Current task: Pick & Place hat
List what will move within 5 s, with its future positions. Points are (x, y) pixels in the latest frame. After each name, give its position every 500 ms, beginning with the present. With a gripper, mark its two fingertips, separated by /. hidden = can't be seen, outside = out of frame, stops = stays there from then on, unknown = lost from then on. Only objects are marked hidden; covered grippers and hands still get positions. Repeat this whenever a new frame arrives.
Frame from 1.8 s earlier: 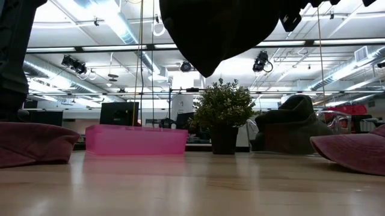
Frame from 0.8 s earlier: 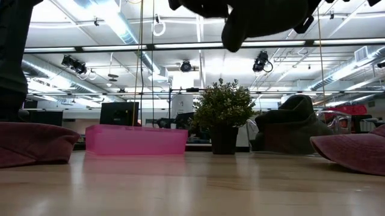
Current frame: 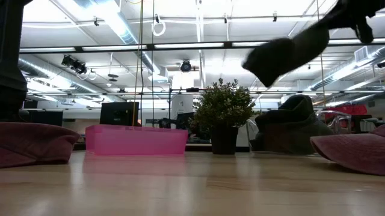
dark green cap: (286, 55) (289, 73) (293, 96) (294, 109) (295, 118) (297, 120) (298, 118) stops
right gripper: (319, 28)/(316, 25) (313, 46)/(310, 42) (312, 66)/(309, 62) (311, 89)/(308, 85) (309, 107)/(307, 103) (312, 109)/(309, 102) (326, 94)/(320, 86) (339, 79)/(331, 70) outside outside outside

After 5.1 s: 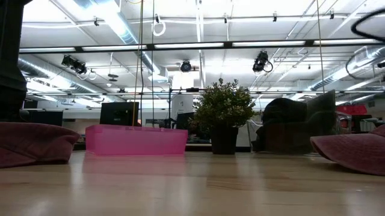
maroon cap: (361, 151) (364, 134) (374, 92) (317, 26) hidden hidden hidden hidden hidden hidden hidden

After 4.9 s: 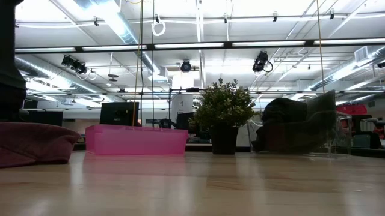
maroon cap: hidden (176, 13) (158, 66) (148, 97) (146, 114) (147, 121) (145, 128) (144, 131) (142, 130) (138, 135) (135, 139)
left gripper: outside outside (133, 41)/(137, 40) (127, 72)/(131, 71) (129, 90)/(133, 89) (134, 99)/(138, 98) (138, 109)/(142, 108) (140, 112)/(145, 110) (138, 105)/(149, 100) (137, 88)/(150, 84) (135, 65)/(139, 61)

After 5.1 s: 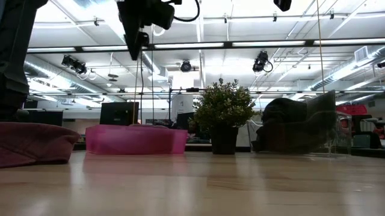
maroon cap: (31, 144) (31, 144) (31, 144) (31, 144) (31, 144) (31, 144) (31, 144) (32, 144) (41, 133) (105, 53) (148, 26)
left gripper: (134, 61)/(137, 57) (115, 52)/(127, 38) (90, 56)/(103, 51) (43, 78)/(60, 76) (28, 97)/(50, 94) (10, 119)/(29, 117) (6, 132)/(22, 130) (15, 132)/(22, 132) (36, 114)/(41, 113) (115, 26)/(119, 25) (155, 1)/(159, 1)

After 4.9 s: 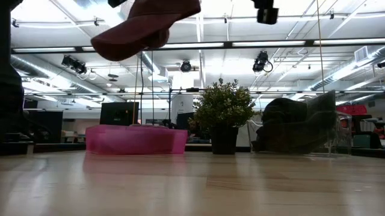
maroon cap: (146, 26) (153, 28) (158, 30) (178, 27) (198, 23) (210, 16) (210, 3) (208, 2) (208, 2) (214, 1) (217, 2)
left gripper: (154, 1)/(158, 1) (160, 1)/(164, 1) (161, 4)/(165, 2) (164, 5)/(167, 3) (167, 6)/(169, 4) (169, 7)/(171, 4) outside outside outside outside outside
right gripper: outside (205, 8)/(219, 2) (194, 7)/(202, 1) (199, 5)/(205, 1) (204, 4)/(208, 0) (208, 2)/(209, 0) outside outside outside outside outside

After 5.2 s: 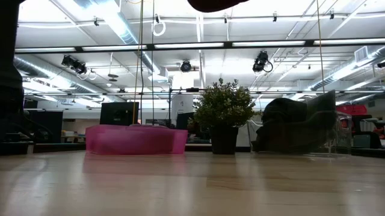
maroon cap: (215, 2) (196, 8) (179, 53) (166, 53) (148, 82) (138, 96) (128, 109) (132, 119) (137, 129) (138, 133) (137, 133)
left gripper: outside (165, 2)/(167, 0) (139, 30)/(141, 27) (129, 30)/(132, 27) (119, 49)/(122, 46) (113, 64)/(116, 62) (108, 78)/(111, 77) (104, 99)/(109, 98) (101, 120)/(106, 119) (99, 119)/(109, 115) (98, 110)/(112, 102)

